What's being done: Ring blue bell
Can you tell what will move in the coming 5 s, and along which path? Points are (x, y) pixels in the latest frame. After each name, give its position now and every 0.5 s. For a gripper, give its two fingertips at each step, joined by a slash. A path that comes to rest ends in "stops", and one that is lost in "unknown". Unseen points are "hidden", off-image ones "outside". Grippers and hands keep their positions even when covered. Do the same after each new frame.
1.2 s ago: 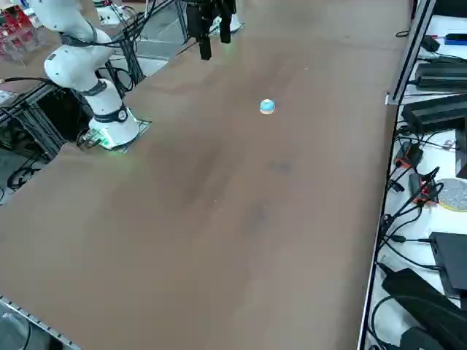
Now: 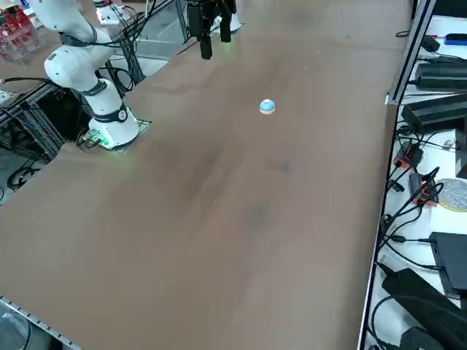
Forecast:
gripper: (206, 59)/(225, 43) (205, 60)/(224, 44) (205, 61)/(224, 45) (205, 63)/(224, 47) (215, 71)/(222, 66) (223, 65)/(224, 64) (250, 62)/(250, 61) (264, 72)/(264, 72) (266, 87)/(266, 86) (267, 93)/(268, 93) (267, 96)/(267, 96)

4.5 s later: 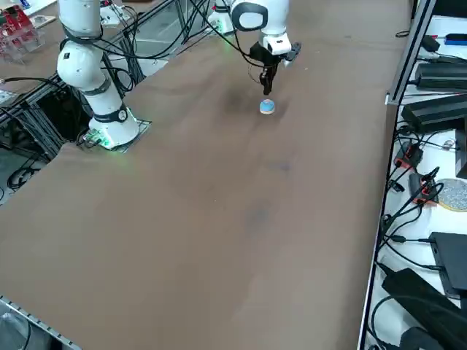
gripper: (267, 93)/(268, 93) (267, 96)/(267, 96) (267, 97)/(267, 97) (267, 99)/(267, 99) (269, 103)/(269, 103) (269, 102)/(269, 102) (269, 96)/(269, 96) (267, 79)/(267, 78) (268, 69)/(269, 69) (267, 68)/(268, 67) (248, 75)/(262, 63)

